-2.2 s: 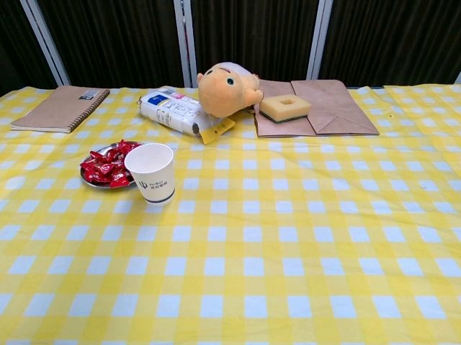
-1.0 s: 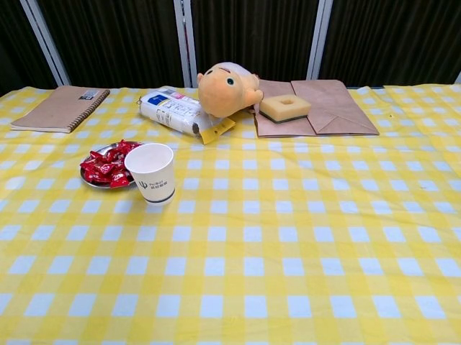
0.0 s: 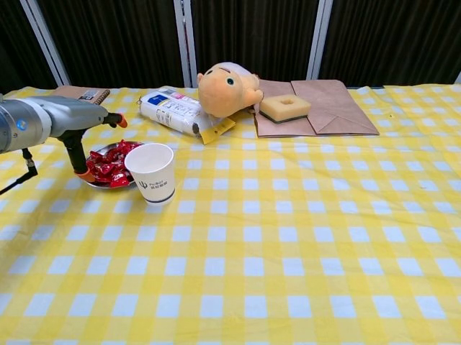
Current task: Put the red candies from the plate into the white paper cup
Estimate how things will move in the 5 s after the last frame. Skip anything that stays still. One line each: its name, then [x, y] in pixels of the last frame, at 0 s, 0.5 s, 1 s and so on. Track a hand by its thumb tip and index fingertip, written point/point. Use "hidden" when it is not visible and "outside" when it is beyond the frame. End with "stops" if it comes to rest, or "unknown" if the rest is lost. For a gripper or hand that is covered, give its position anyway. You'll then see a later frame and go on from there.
red wrapped candy: [113, 157] [114, 155] [113, 154] [114, 154] [115, 154] [115, 155] [114, 153] [113, 143] [117, 125] [136, 117] [155, 139]
red wrapped candy: [125, 148] [125, 147] [125, 147] [124, 148] [121, 148] [115, 149] [110, 147] [107, 136] [109, 117] [128, 107] [147, 127]
red wrapped candy: [91, 167] [91, 166] [91, 165] [90, 165] [90, 164] [89, 163] [85, 162] stops
robot hand: [94, 180]/[126, 127] [105, 186]/[134, 140] [109, 182]/[135, 139] [112, 179]/[136, 141] [115, 177]/[134, 147] [116, 171]/[129, 150] [117, 165]/[124, 151] [117, 154]/[122, 143] [121, 136]/[125, 126] [140, 128]/[146, 119] [160, 150]/[166, 142]

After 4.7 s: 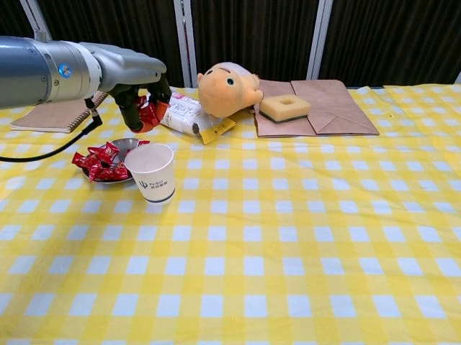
red wrapped candy: [148, 117] [160, 154] [157, 151] [154, 163] [153, 172] stops
red wrapped candy: [140, 106] [151, 142] [148, 140] hidden hidden hidden hidden hidden hidden hidden hidden
robot hand: [152, 128]/[158, 119] [165, 165]/[171, 157] [161, 164]/[168, 153] [163, 164]/[168, 153] [163, 165]/[169, 155] [142, 136]/[166, 98] [83, 157]/[107, 124] [86, 168]/[106, 137] [90, 176]/[108, 145] [97, 177]/[114, 148] [104, 176]/[121, 147]

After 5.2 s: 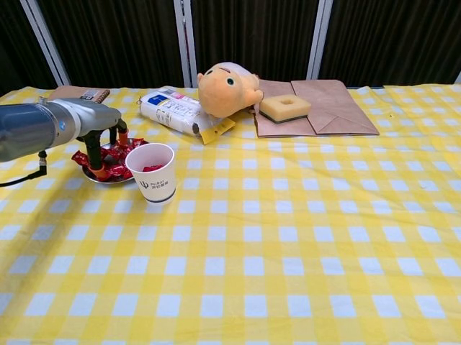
red wrapped candy: [114, 154] [115, 160] [119, 160] [119, 162] [118, 155] [123, 141] [135, 125] [162, 142] [159, 148] [151, 161] [151, 161]
red wrapped candy: [83, 159] [80, 160] [77, 164] [71, 173] stops
robot hand: [107, 176]/[124, 144] [111, 176]/[122, 157] [118, 168]/[124, 156] [119, 170]/[123, 159] [117, 161]/[119, 152] [123, 142]/[123, 137] [137, 128]/[138, 122] [163, 145]/[164, 140] [160, 152]/[162, 147] [157, 156]/[169, 140] [109, 125]/[132, 87]

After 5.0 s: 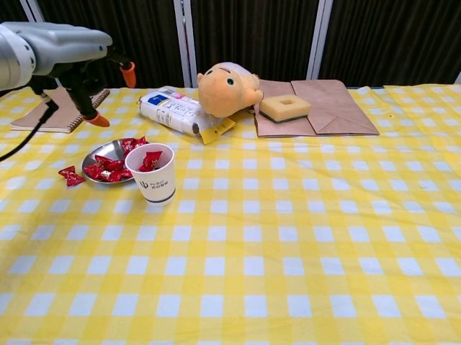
red wrapped candy: [71, 176] [71, 176] [71, 176] [73, 178] [73, 176] [71, 134] [121, 129] [151, 154] [154, 167] stops
robot hand: [109, 125]/[132, 87] [56, 162]/[73, 139] [54, 181]/[67, 160] [71, 188]/[79, 171] [71, 180]/[76, 172] [68, 139]/[73, 129] [118, 134]/[124, 124] [145, 156]/[153, 142] [134, 156]/[147, 133] [110, 134]/[126, 108] [101, 145]/[119, 112]

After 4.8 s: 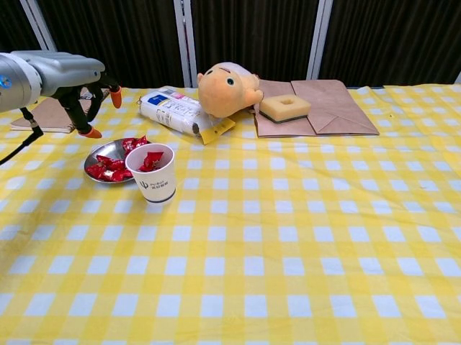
red wrapped candy: [114, 165] [114, 165] [114, 165] [119, 163] [122, 162] [120, 160] [117, 158] [122, 127] [140, 124] [148, 160] [149, 167]
red wrapped candy: [129, 146] [129, 146] [129, 146] [129, 146] [128, 147] [124, 151] [122, 152] stops
robot hand: [102, 137]/[117, 108] [100, 158]/[121, 119] [108, 168]/[128, 132] [120, 171]/[136, 140] [126, 172]/[138, 146] [120, 170]/[130, 150] [116, 168]/[123, 152] [122, 134]/[127, 122] [138, 131]/[147, 117] [145, 155]/[157, 140] [145, 146]/[164, 120]

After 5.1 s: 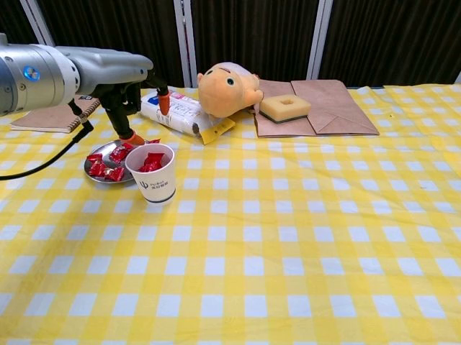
red wrapped candy: [120, 153] [120, 153] [120, 153] [122, 153] [127, 154] [122, 156] [121, 157] [122, 158] [118, 153] [121, 136] [148, 122]
robot hand: [144, 143]/[165, 114] [113, 145]/[132, 117] [107, 170]/[122, 147] [125, 173]/[141, 148] [133, 173]/[148, 149] [121, 171]/[137, 149] [120, 170]/[134, 149] [123, 170]/[132, 152] [120, 159]/[123, 149] [124, 141]/[127, 133] [152, 128]/[156, 120]

